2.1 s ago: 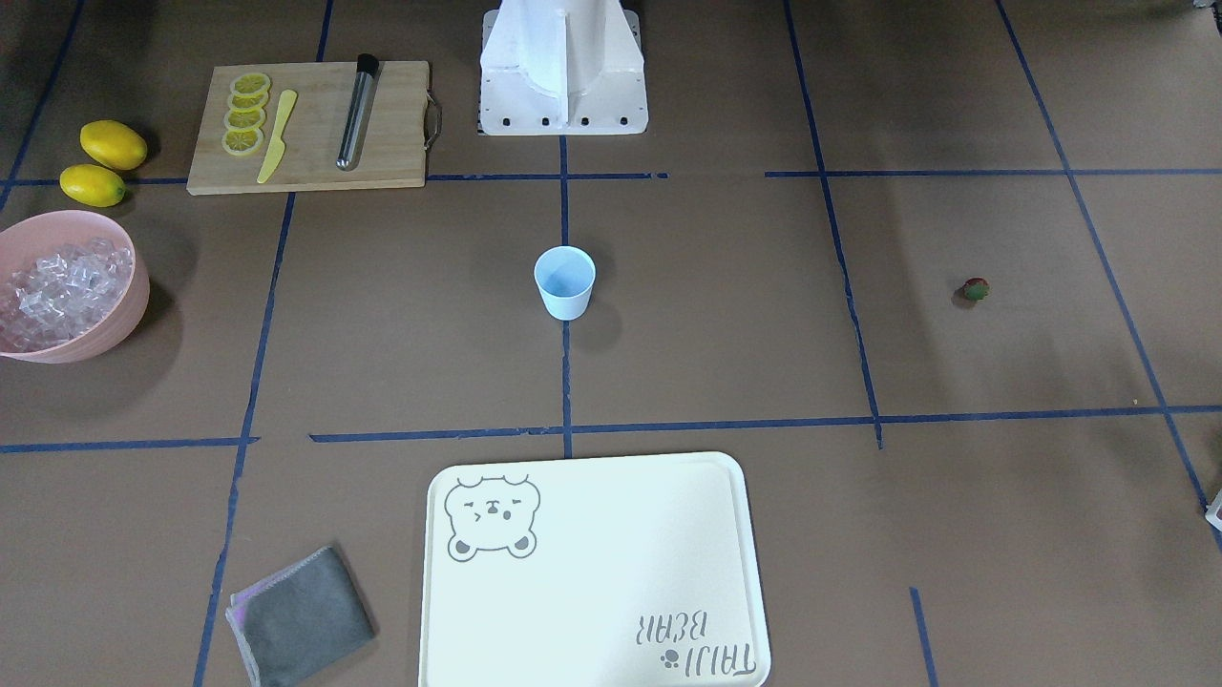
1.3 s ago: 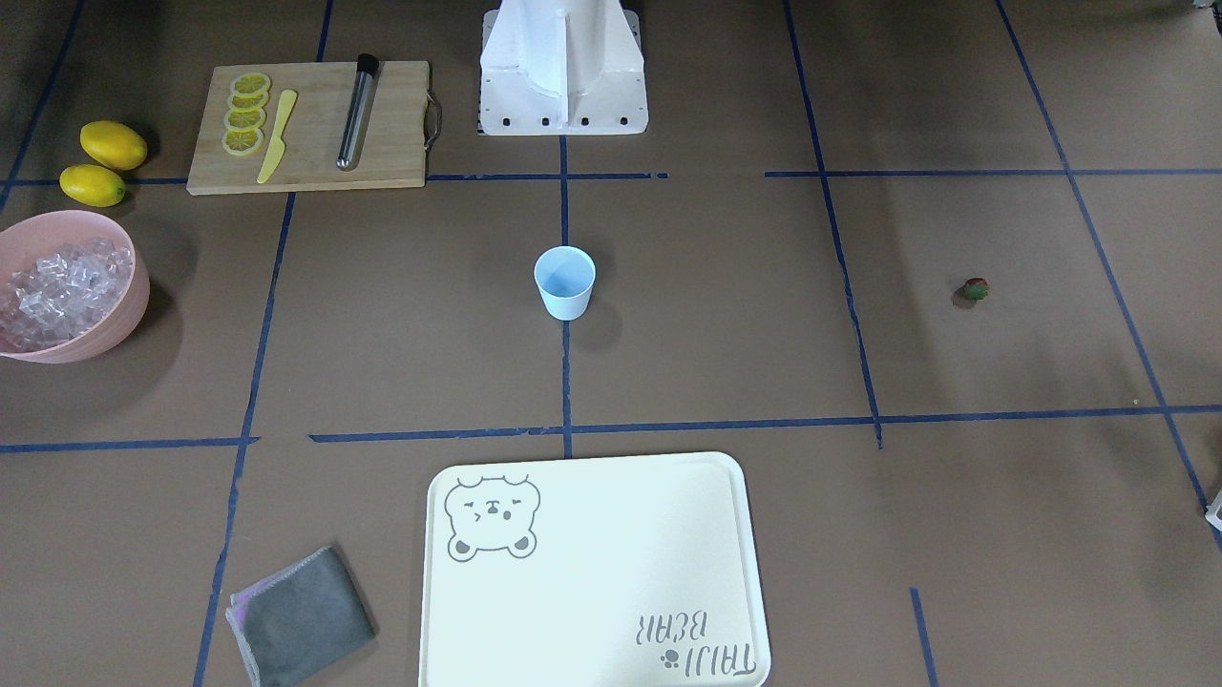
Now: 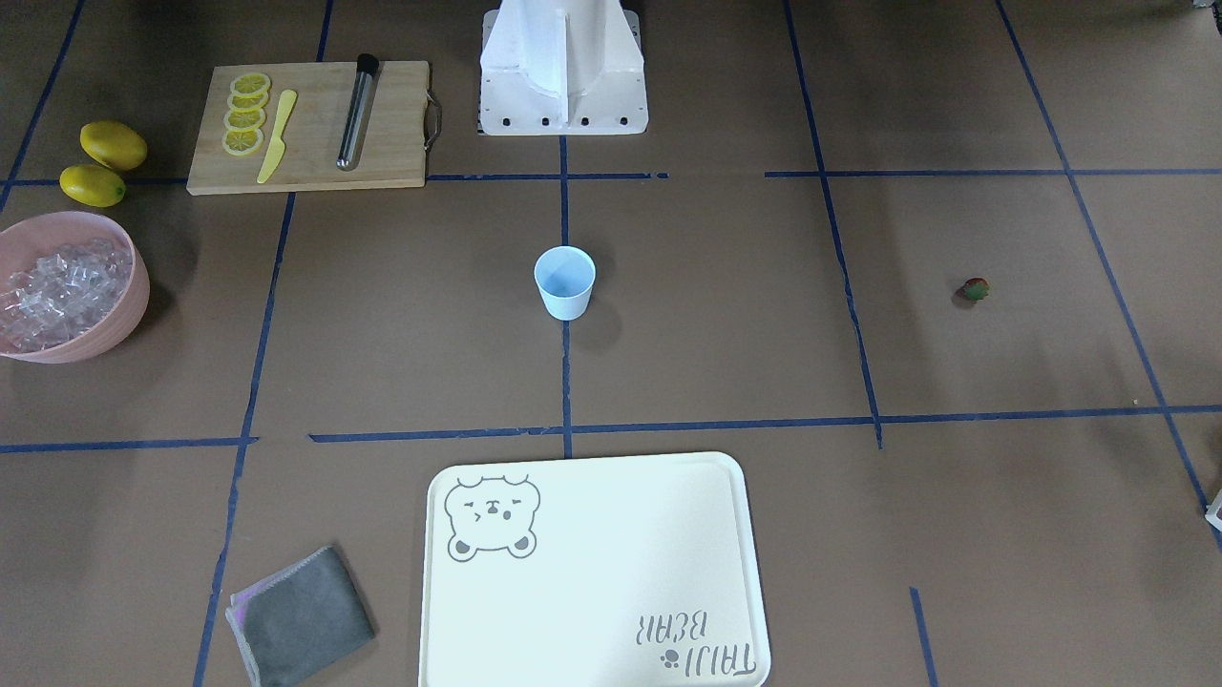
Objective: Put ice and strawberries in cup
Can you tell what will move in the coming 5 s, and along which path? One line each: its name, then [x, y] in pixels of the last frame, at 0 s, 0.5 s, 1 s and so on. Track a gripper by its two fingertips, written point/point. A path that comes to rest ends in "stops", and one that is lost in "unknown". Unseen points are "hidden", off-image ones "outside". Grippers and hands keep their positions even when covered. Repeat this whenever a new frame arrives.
clear ice cube: [31, 311] [31, 311] [31, 311] [31, 311] [31, 311] [27, 309] [15, 303] [54, 287] [131, 265] [212, 243] [358, 214]
robot's right gripper: outside [27, 299]/outside [52, 310]/outside [70, 310]/[1, 317] [68, 305]/[8, 311] [56, 308]/[33, 310] [42, 302]/[21, 304] [20, 285]/outside [102, 267]/[78, 271] [234, 246]/[209, 252] [381, 204]/[355, 208]

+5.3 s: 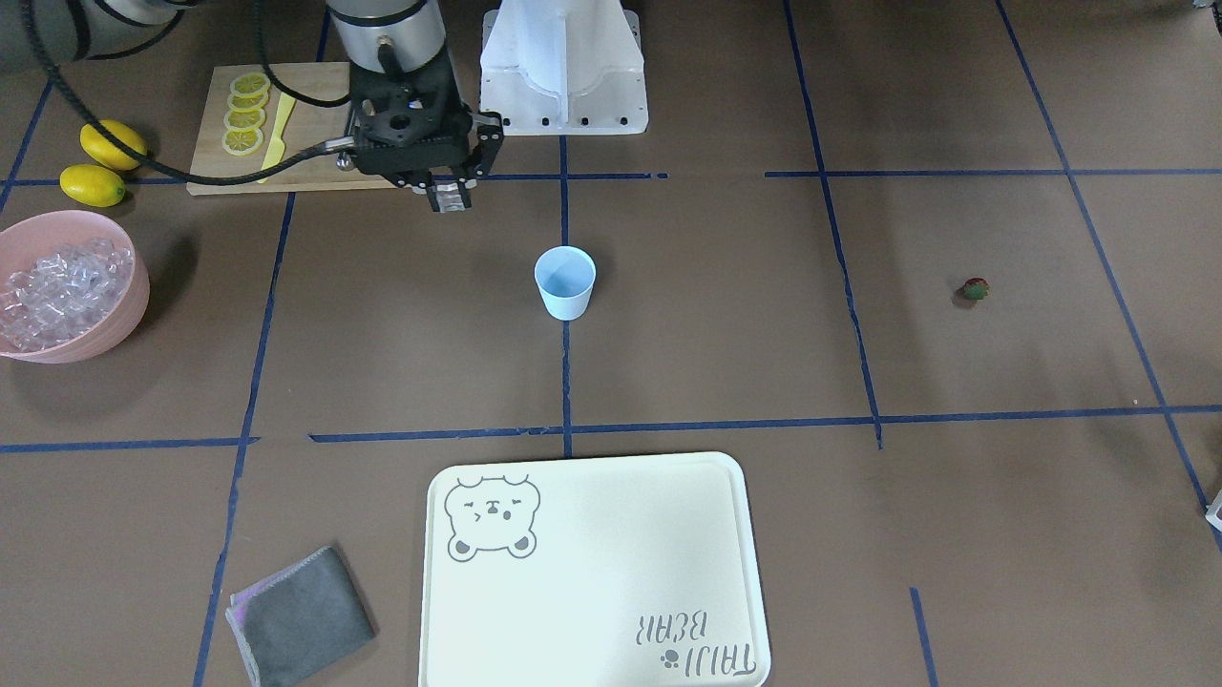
clear ice cube: [449, 197] [500, 222] [551, 248] hidden hidden hidden hidden hidden hidden hidden hidden
robot's right gripper: [469, 205]/[445, 209] [563, 253]/[541, 255] [578, 259]/[557, 261] [579, 259]/[557, 261] [601, 252]/[533, 258] [550, 281]/[473, 288] [405, 295]/[321, 310] [237, 288]/[147, 310] [84, 269]/outside [49, 256]/outside [72, 262]/outside

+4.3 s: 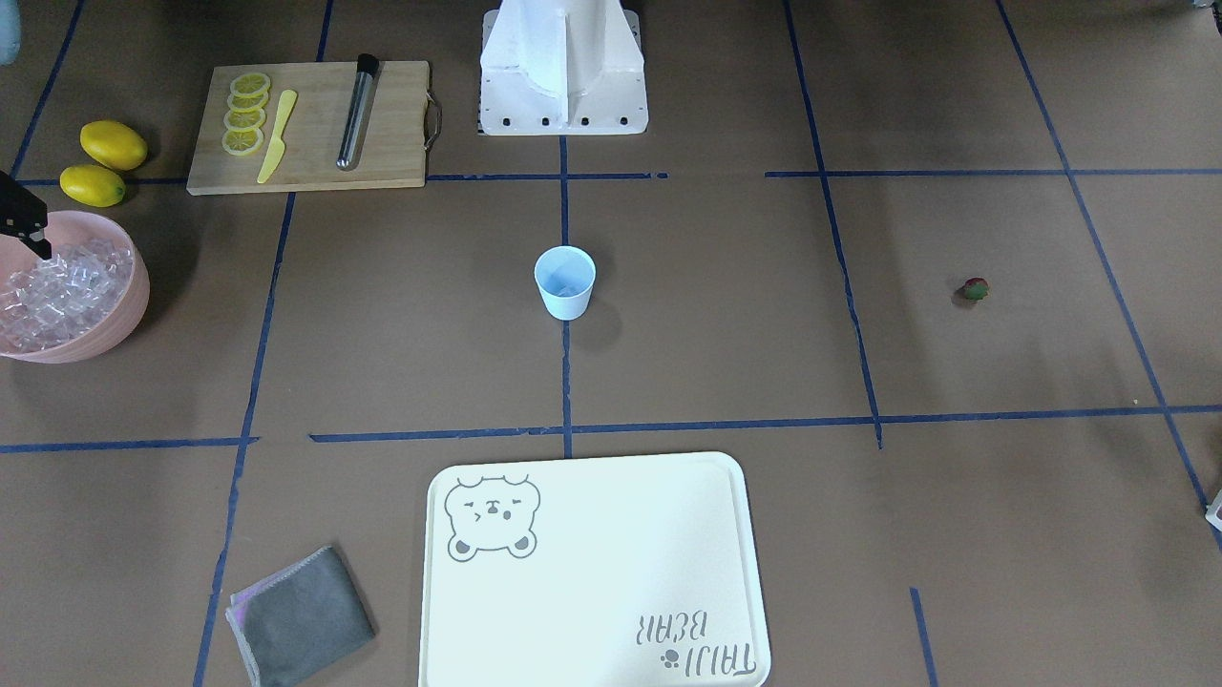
clear ice cube: [73, 281] [73, 281] [73, 281] [73, 281] [73, 281] [73, 281] [72, 280] [64, 280] [56, 279] [151, 264] [258, 247]
robot's right gripper: [50, 257]/outside [65, 259]/outside [85, 265]/[1, 287] [105, 264]/[27, 285] [108, 268]/[37, 288] [112, 271]/[49, 289] [116, 271]/[59, 287] [101, 276]/[78, 283] [80, 277]/[61, 282] [77, 270]/[55, 275] [215, 257]/[193, 261]

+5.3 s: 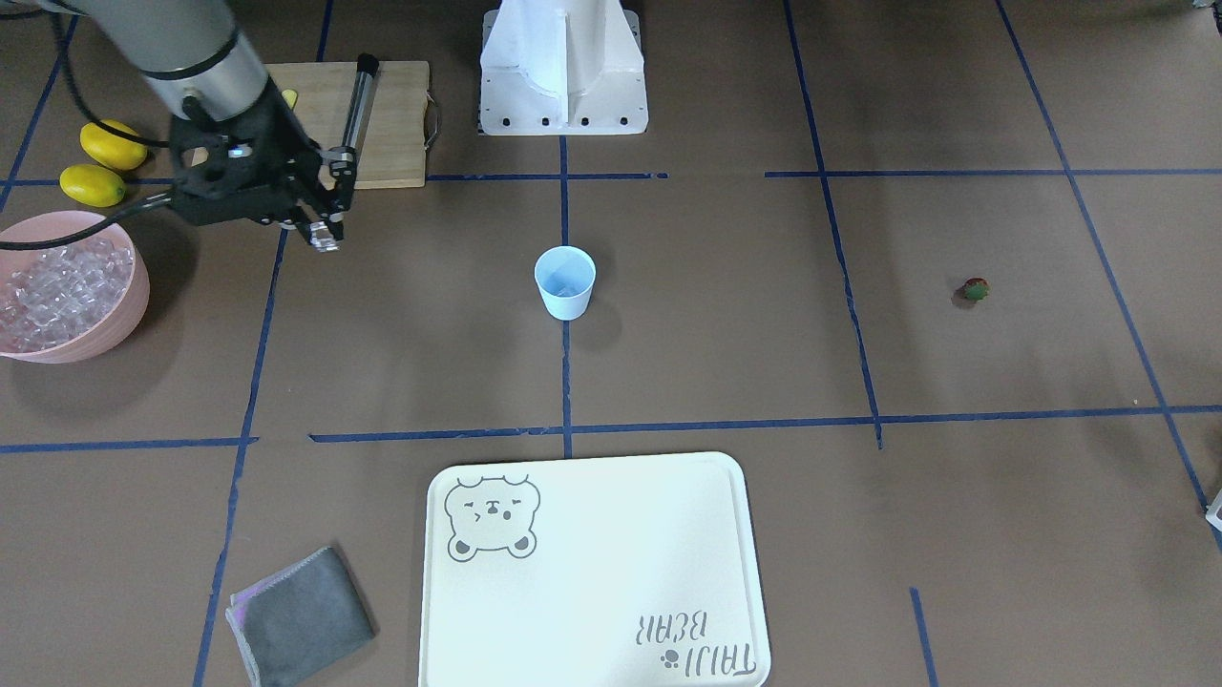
clear ice cube: [325, 237] [409, 236] [494, 235] [562, 242] [568, 278] [569, 286] stops
robot's right gripper: [339, 238]/[319, 241] [496, 223]/[477, 226] [562, 228]/[544, 230] [574, 241]/[557, 242] [584, 251]/[554, 253] [601, 248]/[530, 253] [524, 265]/[446, 274] [370, 270]/[285, 288] [187, 260]/[98, 287] [54, 235]/outside [19, 226]/outside

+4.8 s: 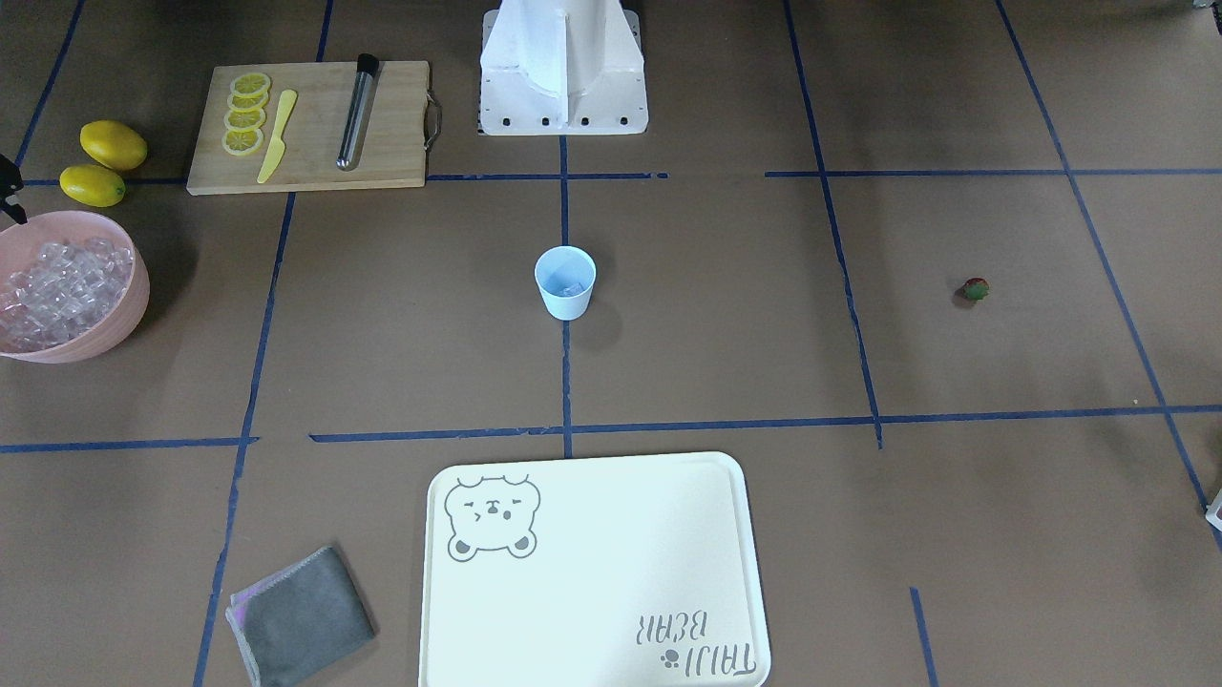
clear ice cube: [55, 258] [55, 258] [55, 258] [55, 258] [55, 258] [55, 258] [54, 255] [52, 252] [113, 251] [173, 249] [233, 248]
robot's right gripper: [25, 222]/outside [27, 239]/outside [71, 255]/outside [81, 255]/[7, 281] [86, 246]/[15, 272] [91, 246]/[28, 270] [79, 255]/[48, 266] [71, 249]/[47, 258] [56, 257]/[30, 265] [82, 262]/[53, 270] [253, 256]/[222, 262]

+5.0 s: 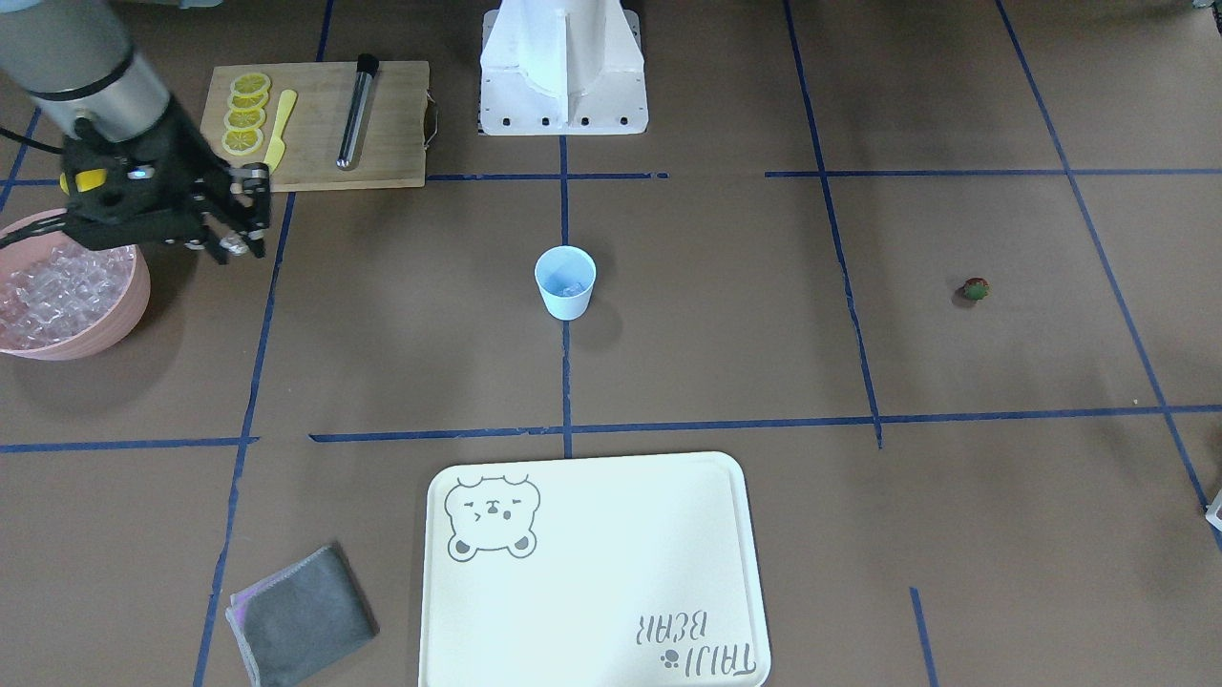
clear ice cube: [237, 248] [418, 236] [546, 233] [564, 251] [567, 271] [561, 286] stops
robot's right gripper: [267, 254]/[236, 260] [462, 230]/[434, 234] [580, 241]/[553, 242] [591, 258]/[566, 260] [586, 262]/[552, 265] [603, 258]/[530, 263] [507, 308]/[423, 318] [282, 355]/[183, 377] outside outside outside

